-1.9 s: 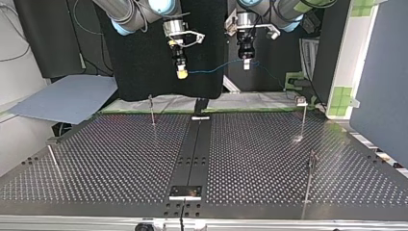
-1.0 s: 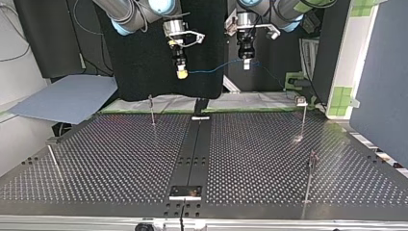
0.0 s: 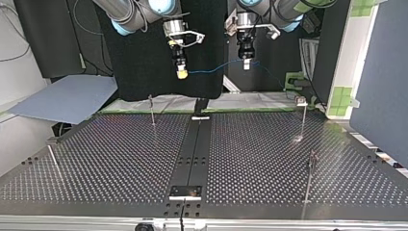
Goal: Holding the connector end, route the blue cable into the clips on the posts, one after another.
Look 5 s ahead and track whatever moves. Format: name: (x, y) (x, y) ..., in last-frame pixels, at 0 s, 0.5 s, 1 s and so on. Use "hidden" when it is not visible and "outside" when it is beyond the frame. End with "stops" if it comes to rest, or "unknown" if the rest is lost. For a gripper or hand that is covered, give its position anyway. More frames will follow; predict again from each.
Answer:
robot's right gripper: (182, 73) (182, 73) (182, 73) (182, 73) (182, 73) (182, 73) (182, 73) (182, 73) (182, 65) (180, 67) (182, 85)

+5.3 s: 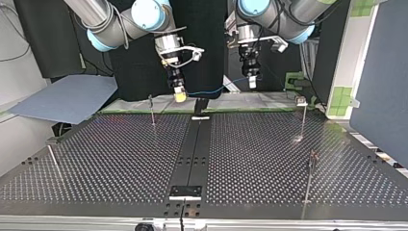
blue cable with connector: (245, 79) (253, 89) (262, 99) (271, 107) (277, 115) (284, 122) (289, 127) (293, 129) (296, 131) (296, 137) (296, 141)
robot's left gripper: (251, 84) (265, 97) (290, 108) (301, 115) (316, 131) (330, 144) (336, 153) (338, 155) (338, 157) (339, 165) (339, 175)
robot's right gripper: (181, 95) (185, 106) (197, 113) (216, 118) (215, 131) (218, 138) (224, 142) (236, 141) (241, 147) (233, 151) (231, 152)

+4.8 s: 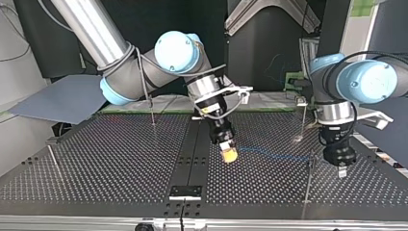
blue cable with connector: (296, 140) (295, 142) (293, 144) (292, 147) (290, 151) (289, 151) (287, 149) (285, 149) stops
robot's left gripper: (341, 173) (338, 177) (339, 182) (342, 191) (343, 192) (346, 186) (337, 165) (325, 140) (329, 138) (319, 133) (315, 134)
robot's right gripper: (231, 152) (227, 153) (216, 159) (208, 168) (200, 173) (198, 174) (195, 175) (192, 175) stops

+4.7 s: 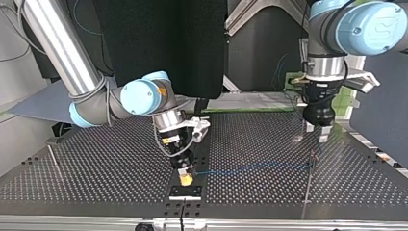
blue cable with connector: (282, 148) (283, 148) (283, 147) (283, 147) (283, 148) (282, 148) (282, 148) (285, 147) (288, 146) (291, 145) (295, 144)
robot's left gripper: (316, 133) (314, 135) (320, 134) (319, 139) (318, 143) (321, 147) (306, 146) (290, 157) (280, 154) (283, 159) (285, 168)
robot's right gripper: (189, 175) (189, 174) (191, 171) (192, 172) (191, 175) (189, 176) (189, 175) (196, 175) (207, 174) (221, 173) (228, 174)

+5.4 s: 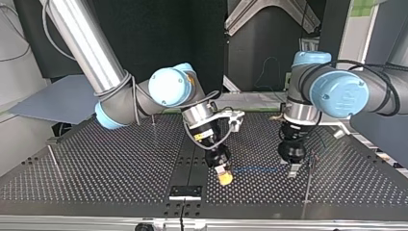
blue cable with connector: (295, 144) (295, 144) (295, 144) (294, 144) (293, 144) (291, 142) (289, 138) (286, 135) (283, 131) (280, 129) (276, 126)
robot's left gripper: (287, 167) (290, 168) (291, 169) (292, 170) (289, 168) (279, 163) (265, 155) (252, 143) (242, 132) (232, 122) (224, 113)
robot's right gripper: (227, 174) (225, 174) (223, 173) (223, 173) (219, 172) (216, 166) (207, 152) (201, 144) (194, 128) (188, 120) (181, 110)

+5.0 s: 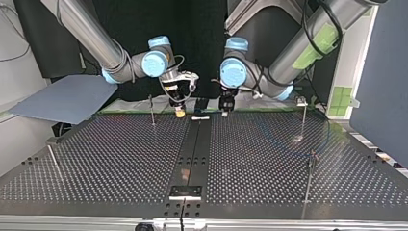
blue cable with connector: (276, 126) (273, 124) (270, 123) (266, 121) (262, 120) (258, 119) (253, 118) (249, 118) (246, 119) (244, 120) (241, 123)
robot's left gripper: (224, 113) (218, 110) (211, 98) (205, 93) (197, 90) (189, 89) (180, 84) (175, 85) (169, 86) (164, 88) (162, 91)
robot's right gripper: (181, 110) (179, 102) (174, 97) (168, 88) (160, 83) (150, 82) (141, 80) (132, 83) (126, 86) (125, 86) (122, 87)

